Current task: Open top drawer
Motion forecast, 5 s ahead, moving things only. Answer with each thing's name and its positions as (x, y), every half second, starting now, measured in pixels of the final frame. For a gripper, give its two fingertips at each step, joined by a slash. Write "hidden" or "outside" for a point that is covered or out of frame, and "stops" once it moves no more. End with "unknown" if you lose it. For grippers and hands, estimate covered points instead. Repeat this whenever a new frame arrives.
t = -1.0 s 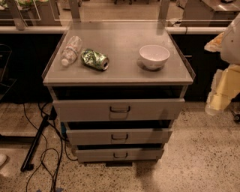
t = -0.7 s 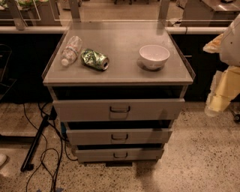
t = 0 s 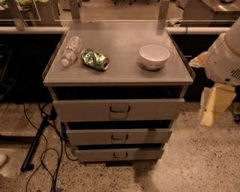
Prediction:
robot gripper with yellow fingers: (190, 64)/(203, 128) (183, 70)/(197, 133) (177, 75)/(191, 138) (166, 85)/(177, 141) (156, 92)/(163, 138) (153, 91)/(160, 136) (144, 88)/(152, 132) (141, 89)/(150, 132) (136, 92)/(145, 133) (134, 95)/(141, 135) (133, 94)/(139, 133)

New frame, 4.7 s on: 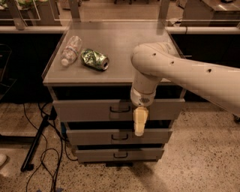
gray top drawer: (119, 107) (119, 107) (119, 107) (119, 108) (120, 111) (119, 113) (119, 113) (119, 113) (119, 114) (119, 116) (119, 122)
robot gripper with yellow fingers: (132, 95)/(139, 134) (133, 94)/(139, 132) (133, 96)/(138, 134) (133, 99)/(137, 136) (136, 102)/(141, 140) (143, 105)/(148, 145) (143, 103)/(148, 144) (139, 100)/(144, 139) (139, 103)/(144, 142) (142, 109)/(147, 148) (148, 116)/(155, 157)

